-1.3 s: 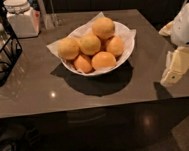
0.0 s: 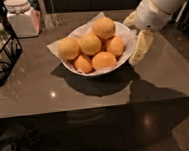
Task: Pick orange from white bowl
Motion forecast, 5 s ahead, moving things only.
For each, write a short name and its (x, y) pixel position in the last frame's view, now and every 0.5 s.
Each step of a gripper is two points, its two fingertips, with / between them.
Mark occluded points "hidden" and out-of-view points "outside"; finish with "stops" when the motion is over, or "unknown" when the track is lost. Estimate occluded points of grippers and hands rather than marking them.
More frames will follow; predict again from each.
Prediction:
orange: (104, 28) (104, 28) (104, 28) (104, 28) (104, 28) (104, 28) (103, 28) (103, 28) (102, 28) (104, 25) (113, 19)
robot gripper: (132, 63)/(124, 23) (132, 63)/(125, 23) (127, 56)/(118, 18) (119, 50)/(110, 14) (112, 49)/(104, 15) (106, 48)/(99, 17) (104, 46)/(99, 19) (102, 45)/(99, 20) (102, 44)/(99, 20) (103, 39)/(101, 17) (108, 35)/(107, 10)

